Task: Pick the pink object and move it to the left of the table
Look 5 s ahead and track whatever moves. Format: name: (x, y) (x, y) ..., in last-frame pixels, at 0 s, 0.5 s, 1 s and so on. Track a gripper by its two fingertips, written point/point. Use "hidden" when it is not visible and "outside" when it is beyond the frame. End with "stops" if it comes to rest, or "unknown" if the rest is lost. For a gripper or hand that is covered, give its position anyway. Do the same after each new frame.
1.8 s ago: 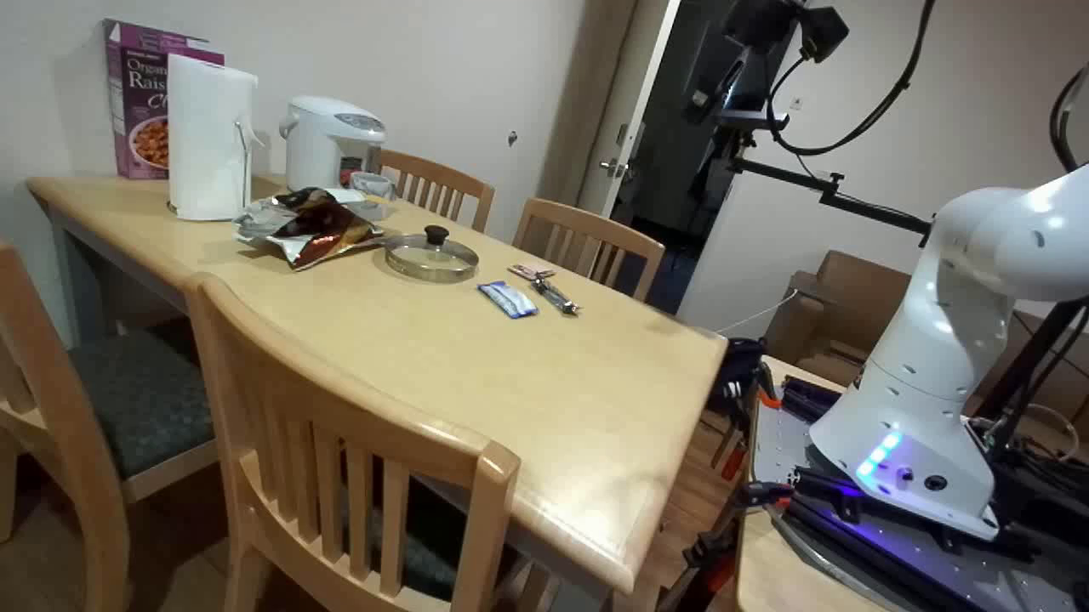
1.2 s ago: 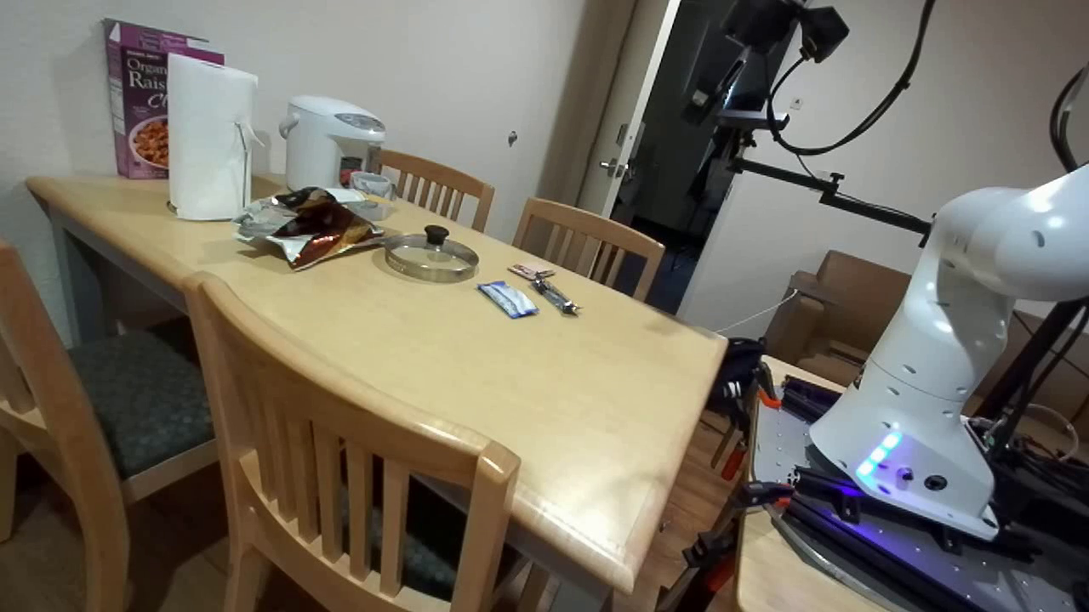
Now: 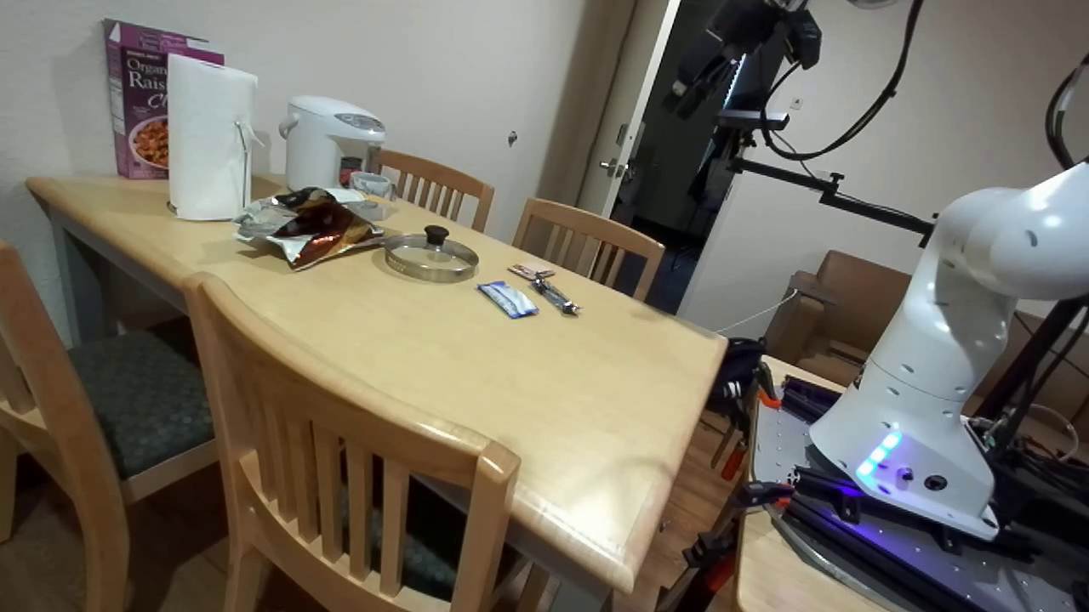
gripper: (681, 118)/(666, 111) (665, 132)/(643, 123) (650, 146)/(626, 136) (635, 165)/(610, 151) (621, 172)/(596, 159) (613, 167)/(589, 157) (618, 166)/(607, 166) (613, 163)/(616, 169) (607, 160)/(618, 168) (608, 161)/(626, 173) (594, 164)/(620, 178)

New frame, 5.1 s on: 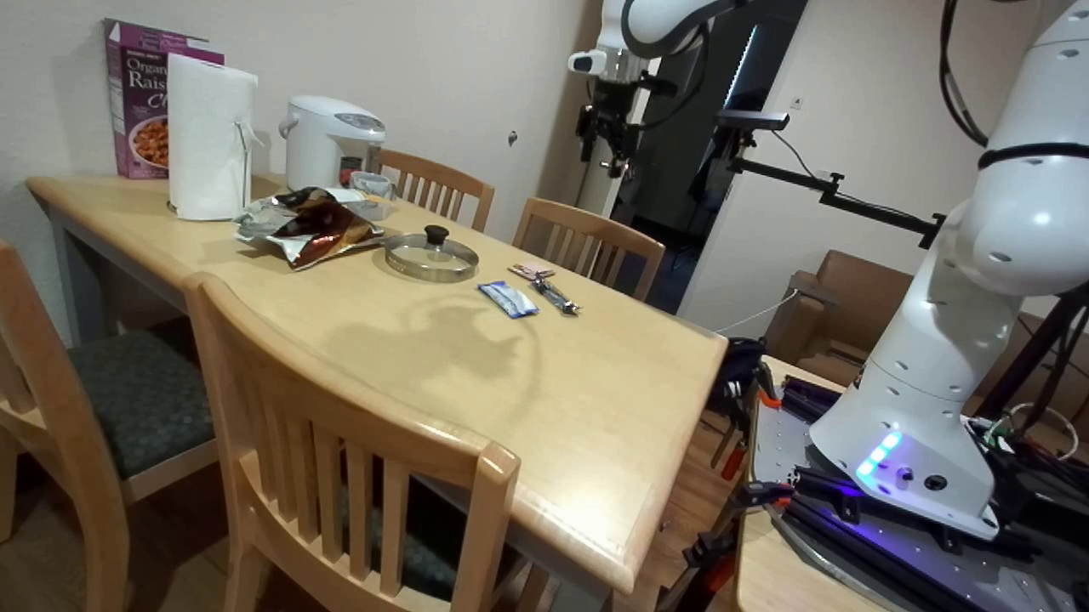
gripper: (587, 162)/(613, 177) (573, 171)/(602, 185) (573, 196)/(603, 208) (567, 181)/(597, 191) (568, 162)/(597, 171) (568, 162)/(599, 168) (566, 161)/(597, 168) (535, 164)/(564, 178) (535, 190)/(565, 203) (530, 209)/(560, 220) (527, 224)/(555, 235)

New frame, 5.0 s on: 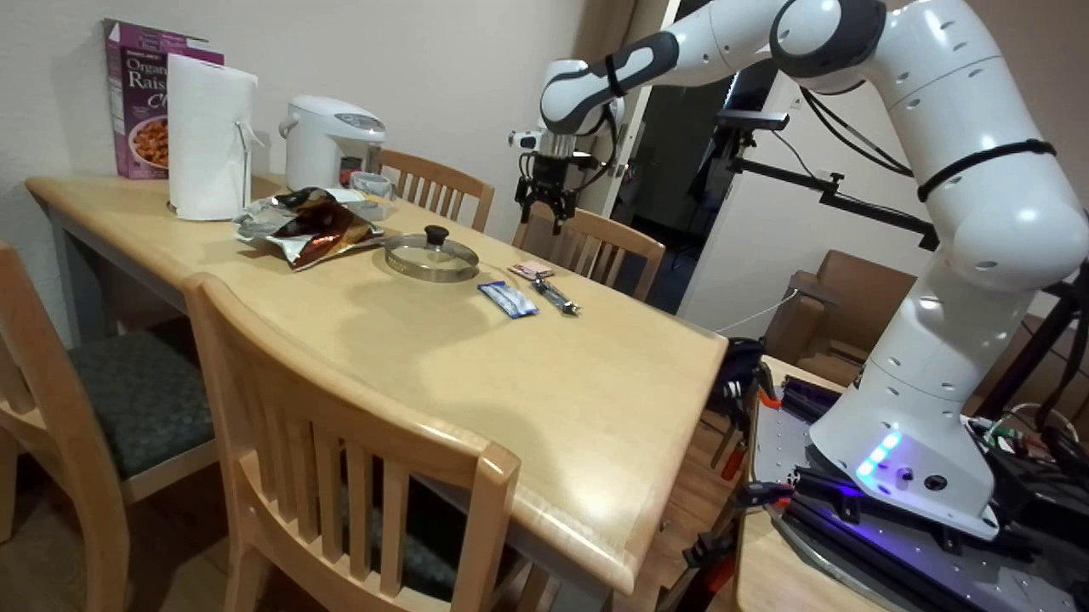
gripper: (527, 224)/(555, 235) (522, 241)/(550, 252) (524, 254)/(552, 263) (529, 258)/(556, 267) (530, 249)/(559, 256) (527, 247)/(555, 254) (515, 253)/(542, 264) (517, 267)/(544, 277) stops

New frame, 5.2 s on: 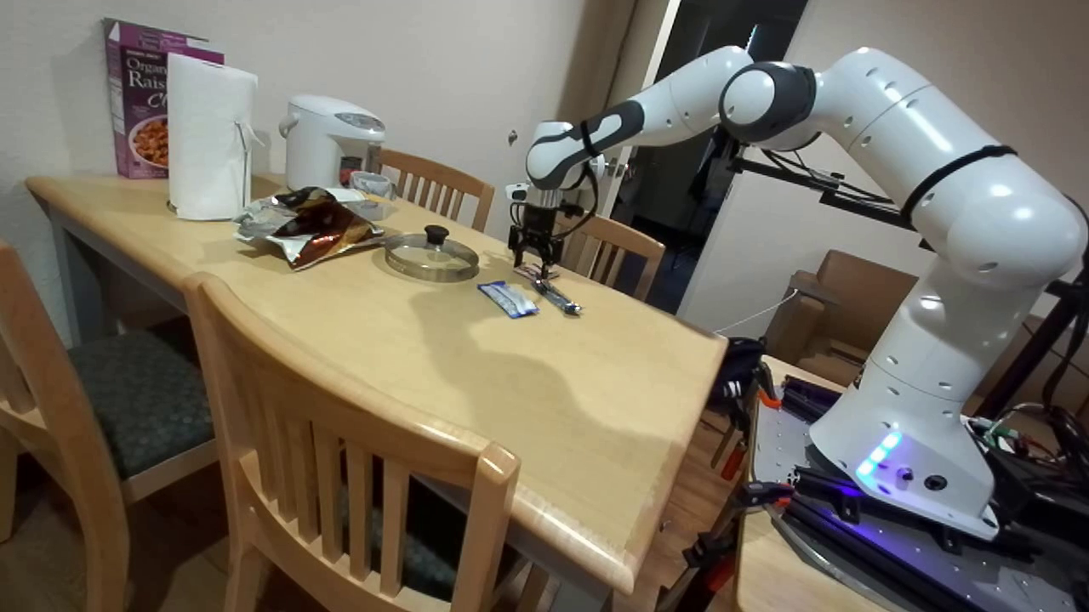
pink packet: (536, 272) (536, 271) (535, 259) (534, 241) (534, 224) (530, 233) (523, 247) (506, 263) (489, 272) (473, 278) (461, 284)
gripper: (520, 269)/(543, 279) (521, 267)/(539, 275) (520, 261)/(539, 269) (519, 230)/(537, 240) (517, 218)/(537, 229) (511, 226)/(534, 236) (506, 242)/(526, 253) (485, 254)/(497, 265) (482, 264)/(482, 274) (475, 265)/(465, 271) (456, 259)/(443, 264)

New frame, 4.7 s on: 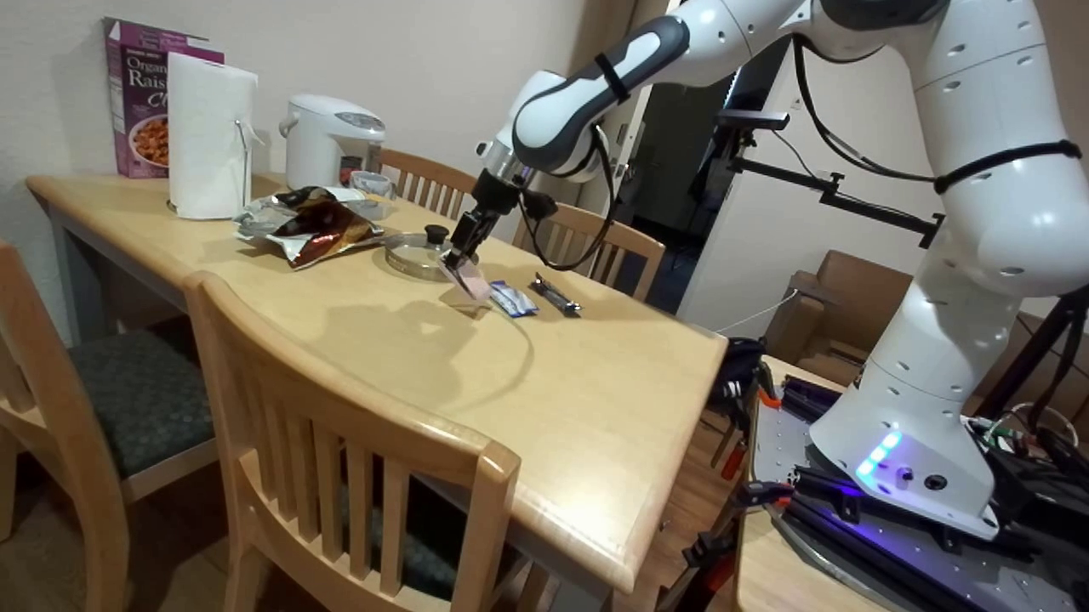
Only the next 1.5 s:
pink packet: (466, 280) (456, 287) (445, 294) (436, 301)

